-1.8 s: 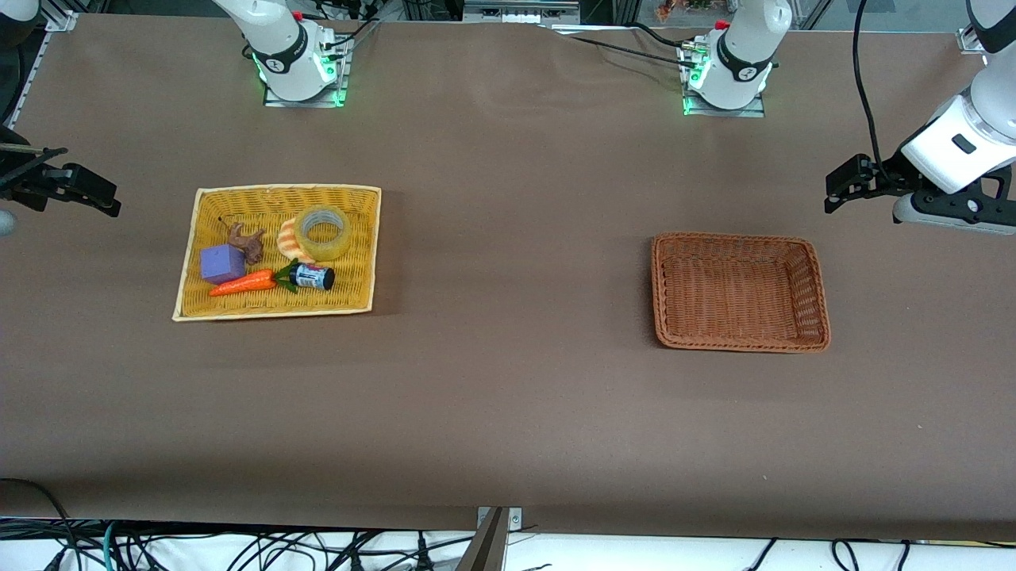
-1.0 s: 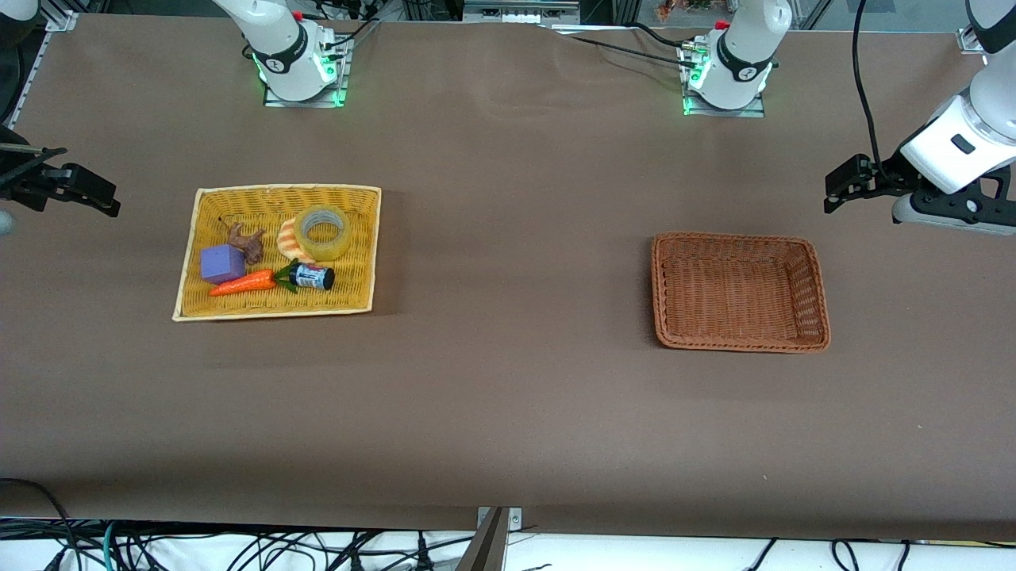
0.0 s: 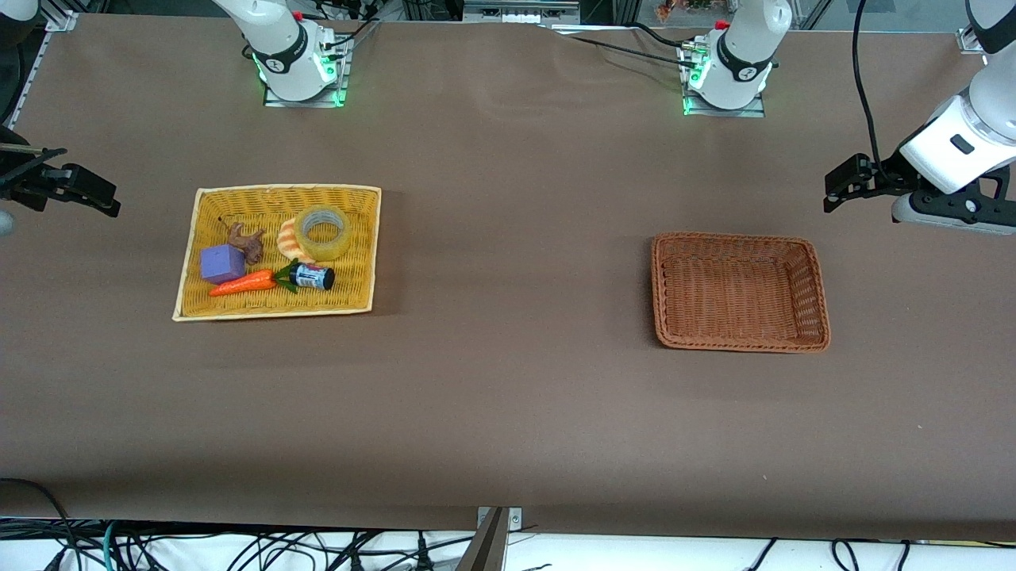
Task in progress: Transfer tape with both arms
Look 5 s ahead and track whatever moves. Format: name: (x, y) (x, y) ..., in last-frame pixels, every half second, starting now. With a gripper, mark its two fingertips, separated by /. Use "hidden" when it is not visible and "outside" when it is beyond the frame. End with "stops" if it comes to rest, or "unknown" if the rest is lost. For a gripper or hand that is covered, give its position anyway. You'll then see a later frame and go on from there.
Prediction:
yellow tape roll: (322, 232) (322, 232) (322, 232) (322, 232) (322, 232) (322, 232) (322, 232) (324, 232) (347, 236) (384, 242) (474, 255)
robot's right gripper: (47, 205)/(114, 211) (46, 205)/(113, 211) (67, 220)/(131, 224) (169, 258)/(221, 257) (239, 267)/(282, 267) (265, 244)/(307, 245) (278, 237)/(318, 237) (289, 239)/(316, 239) (288, 240)/(298, 240) (355, 234)/(365, 235) (450, 250)/(460, 253)

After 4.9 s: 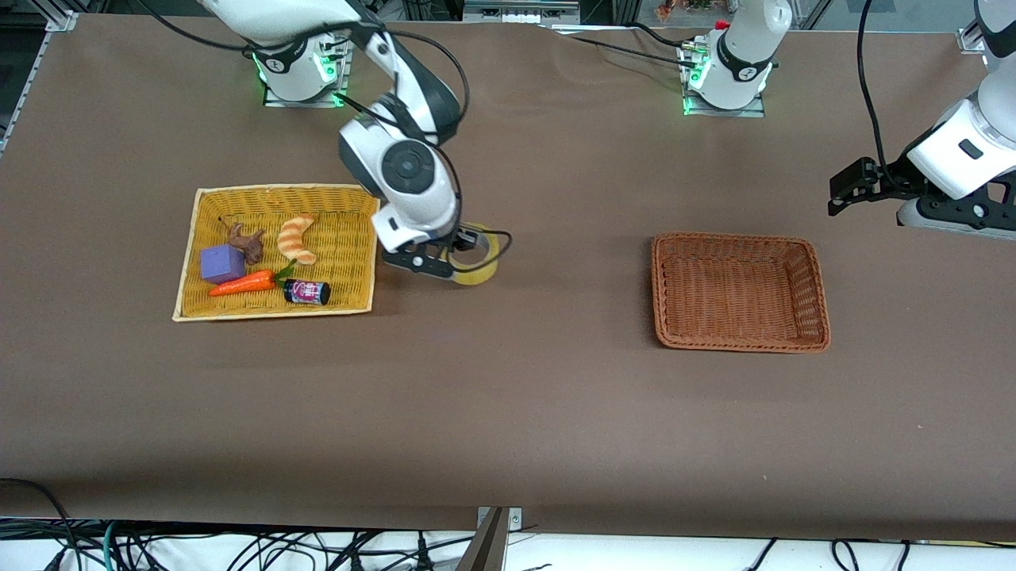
yellow tape roll: (470, 254) (494, 263) (518, 272) (519, 273) (519, 273) (519, 273) (519, 273) (517, 273) (579, 270) (659, 266) (720, 271)
robot's left gripper: (832, 210)/(894, 220) (831, 210)/(893, 221) (826, 212)/(886, 222) (789, 222)/(845, 234) (708, 241)/(758, 260) (591, 249)/(636, 268) (520, 269)/(558, 284) (518, 280)/(541, 290) (542, 275)/(552, 279) (664, 271)/(675, 275) (748, 276)/(758, 280)
robot's right gripper: (440, 245)/(451, 248) (482, 263)/(491, 267) (495, 263)/(504, 267) (492, 263)/(507, 269) (465, 259)/(507, 271) (292, 281)/(346, 281) (152, 272)/(211, 278) (21, 257)/(91, 263) (3, 213)/(72, 220) (15, 203)/(81, 204) (32, 213)/(96, 213)

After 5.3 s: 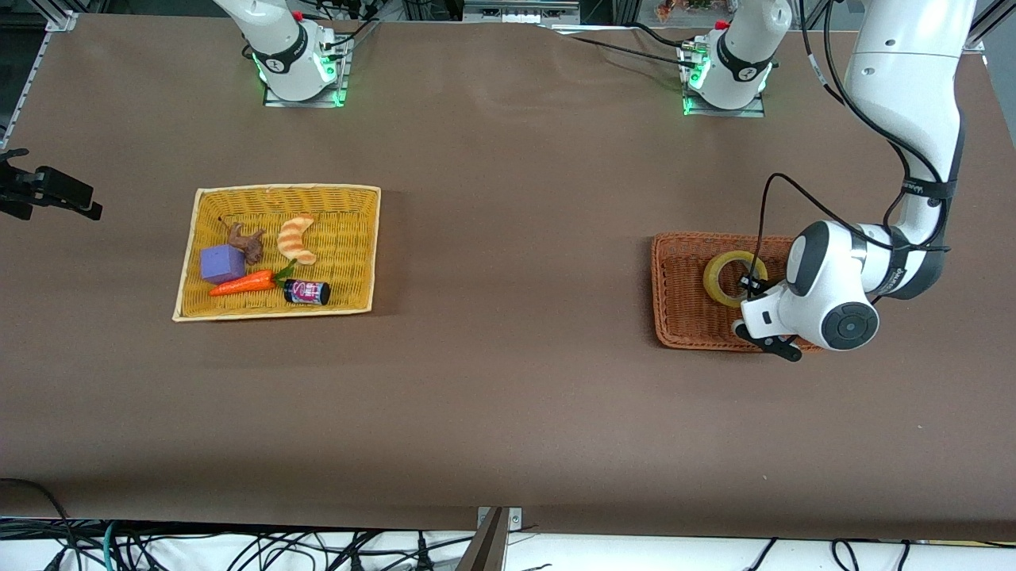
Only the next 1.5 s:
robot's left gripper: (748, 283)/(759, 288) (742, 277)/(779, 297) (801, 244)/(859, 270) (839, 225)/(903, 234)

